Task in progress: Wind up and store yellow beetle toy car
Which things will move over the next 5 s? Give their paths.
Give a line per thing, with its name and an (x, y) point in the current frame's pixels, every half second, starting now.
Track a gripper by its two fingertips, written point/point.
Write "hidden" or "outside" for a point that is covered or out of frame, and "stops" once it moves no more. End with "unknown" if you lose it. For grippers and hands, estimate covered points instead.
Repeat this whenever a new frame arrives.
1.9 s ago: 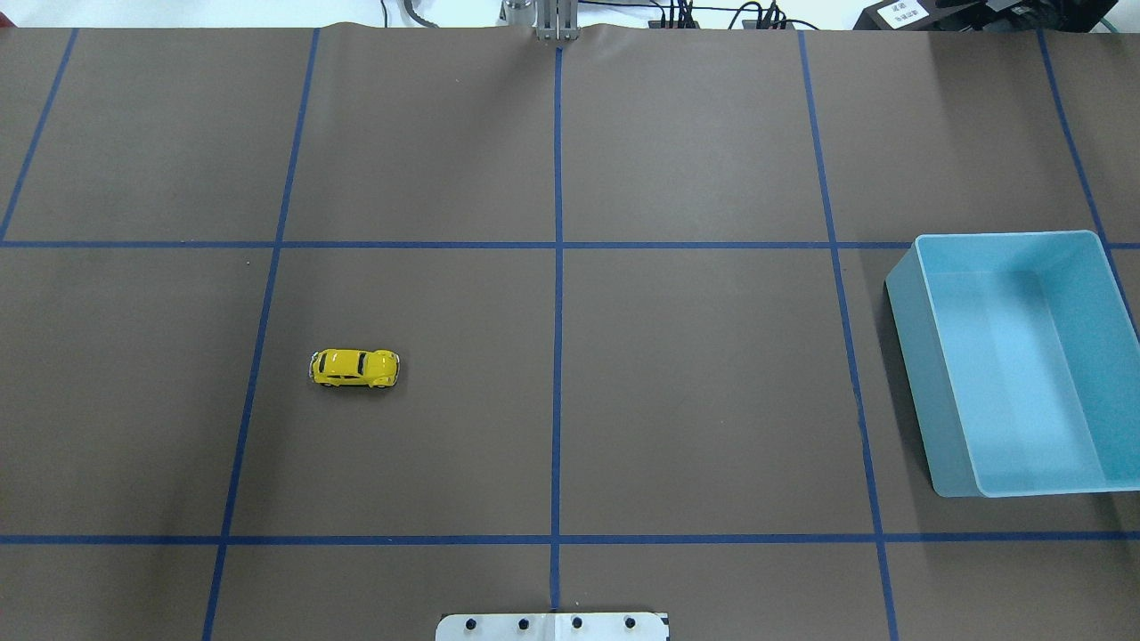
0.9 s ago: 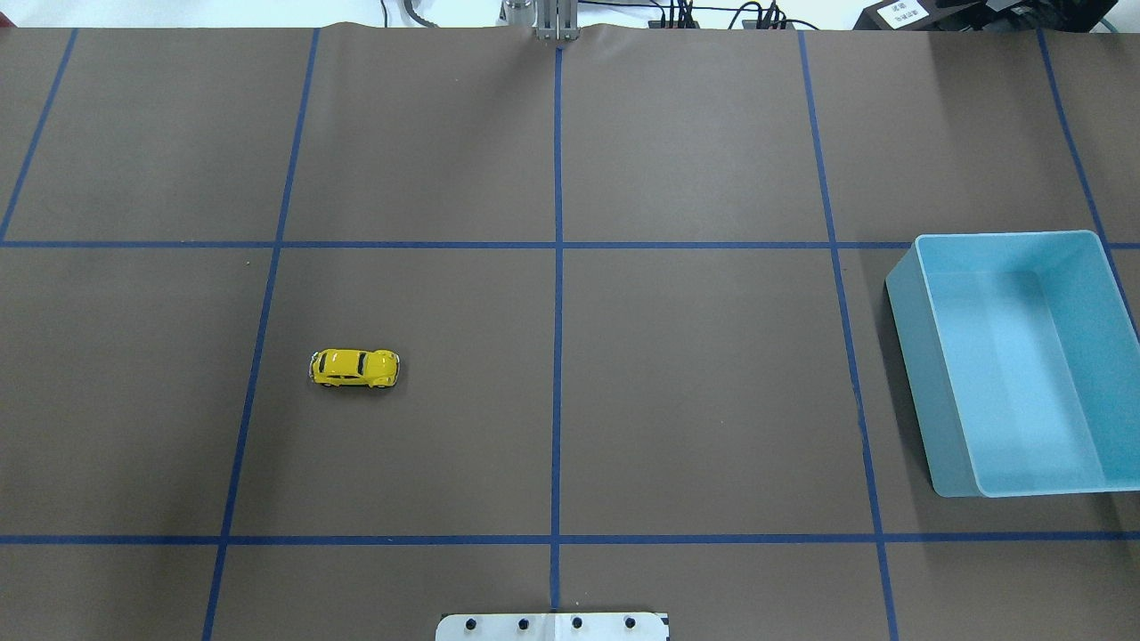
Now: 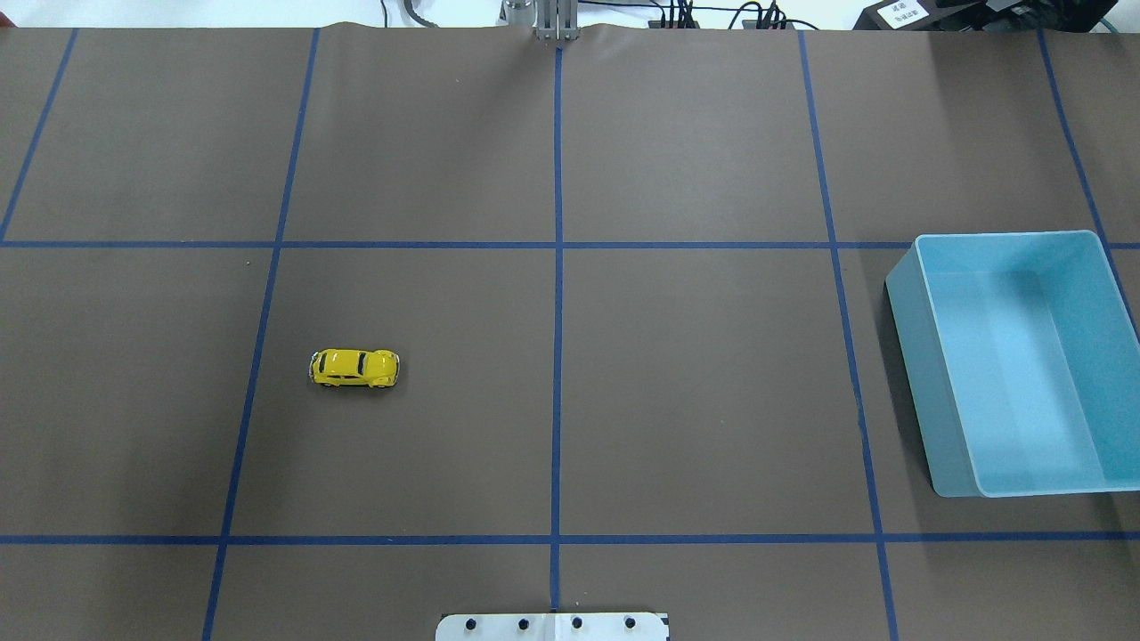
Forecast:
robot's left gripper: outside outside outside (109, 188)/(152, 232) (260, 286)/(285, 355) (353, 407)/(362, 489) (380, 384)/(377, 462) (386, 369)/(377, 442) (379, 342)/(361, 412) (378, 310)/(360, 377) (390, 303)/(373, 369)

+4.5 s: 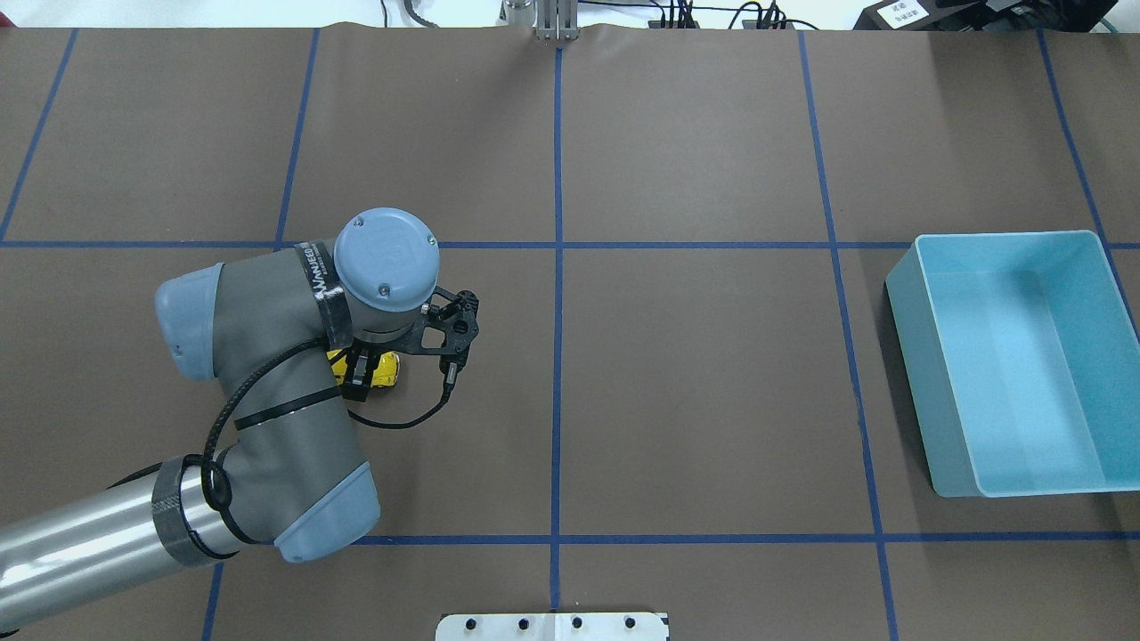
robot's left gripper: (377, 311)/(359, 378) (389, 303)/(372, 369) (395, 313)/(382, 378) (394, 330)/(382, 393) (393, 346)/(381, 407) (387, 340)/(374, 401) (388, 333)/(375, 392) (389, 339)/(377, 394) (389, 345)/(378, 400) (385, 346)/(375, 394) (383, 352)/(376, 386)

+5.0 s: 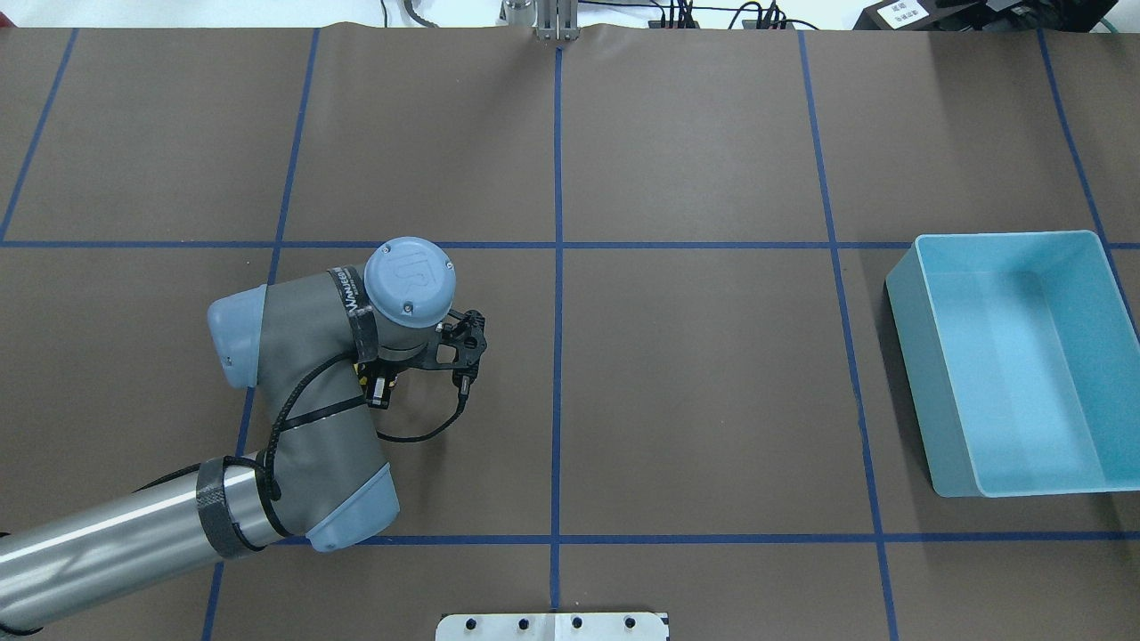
yellow beetle toy car: (354, 363) (350, 340) (331, 340) (309, 337) (293, 340) (273, 348) (268, 350) (266, 350) stops
robot's left gripper: (383, 352)/(376, 386) (378, 322)/(372, 357) (359, 316)/(357, 353) (336, 314)/(332, 352) (319, 320)/(314, 357) (295, 330)/(290, 367) (291, 330)/(284, 365) stops

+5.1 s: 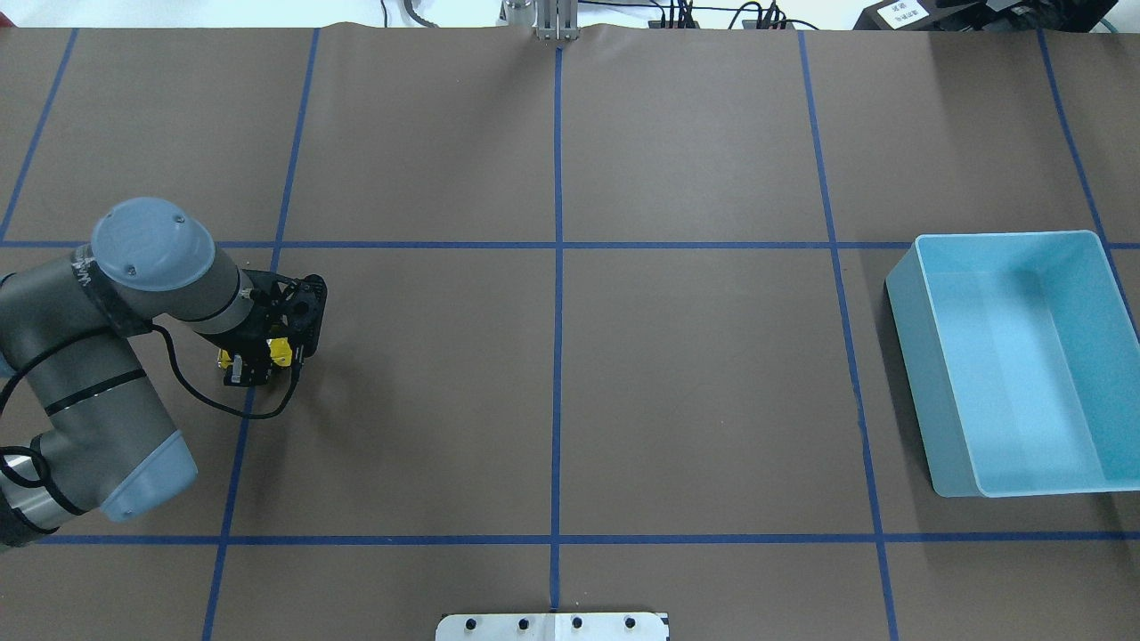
yellow beetle toy car: (258, 353) (258, 353) (257, 353) (252, 355) (243, 358) (233, 360) (224, 362) (216, 363) (209, 363) (203, 363) (198, 361)
robot's left gripper: (284, 334)/(276, 368) (283, 334)/(275, 368) (285, 333)/(277, 367) (282, 334)/(274, 368) (272, 338)/(264, 372) (261, 340)/(253, 374) (254, 344)/(245, 378) (248, 346)/(240, 380) (244, 345)/(235, 379) (235, 346)/(226, 381) (229, 344)/(220, 378)

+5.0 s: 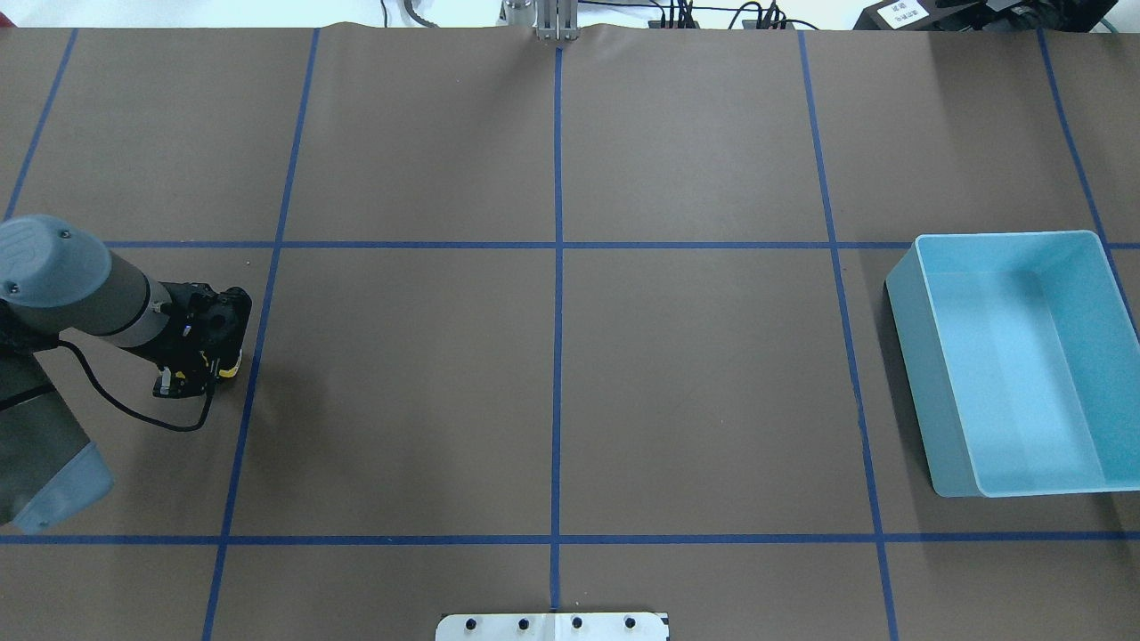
yellow beetle toy car: (198, 361) (191, 362) (186, 365) (273, 371) (454, 384) (596, 395) (641, 399) (686, 403) (698, 404) stops
robot's left gripper: (229, 344)/(220, 378) (222, 346)/(212, 380) (216, 349)/(206, 383) (213, 323)/(194, 385) (193, 305)/(176, 368) (132, 282)/(132, 345) (2, 247)/(34, 301) outside outside outside outside
robot's right gripper: outside outside outside outside outside outside outside outside outside (1057, 266)/(1102, 214) (880, 356)/(900, 284)

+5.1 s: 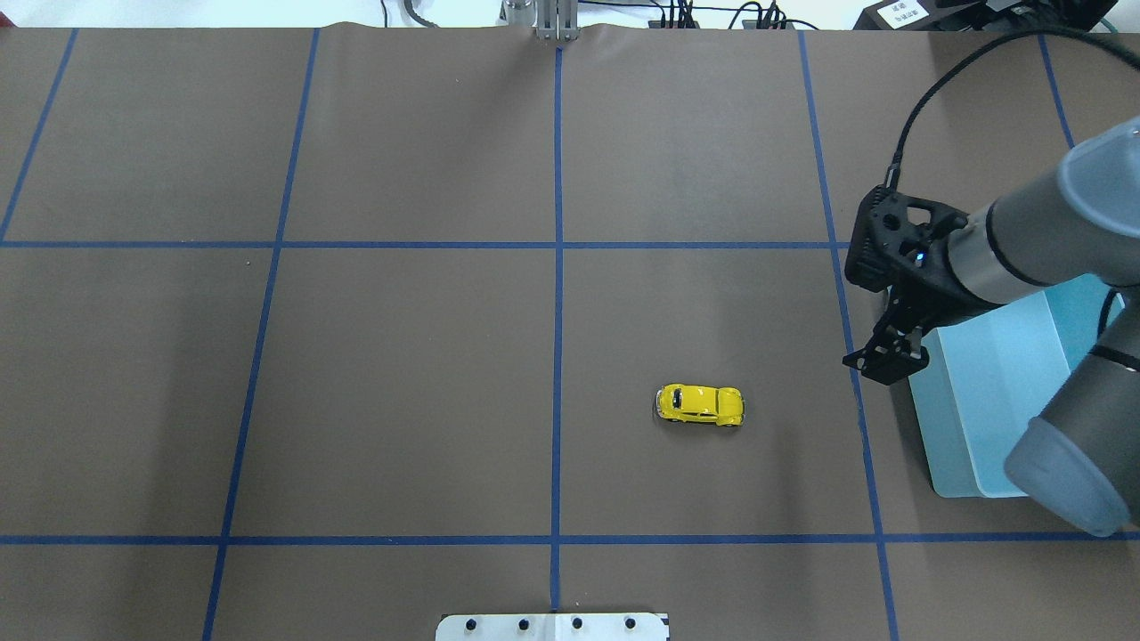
yellow beetle toy car: (698, 404) (698, 404) (698, 404) (698, 404) (698, 404) (698, 405) (698, 406) (698, 409) (709, 387) (794, 315) (940, 315)
robot's right gripper: (848, 363)/(863, 291) (742, 385)/(748, 315) (708, 431)/(715, 363) (704, 438)/(711, 370) (703, 428)/(710, 361) (699, 430)/(706, 363) (692, 431)/(699, 370) (686, 426)/(691, 385) (687, 401)/(693, 368) (782, 326)/(790, 291) (1000, 350)/(999, 311)

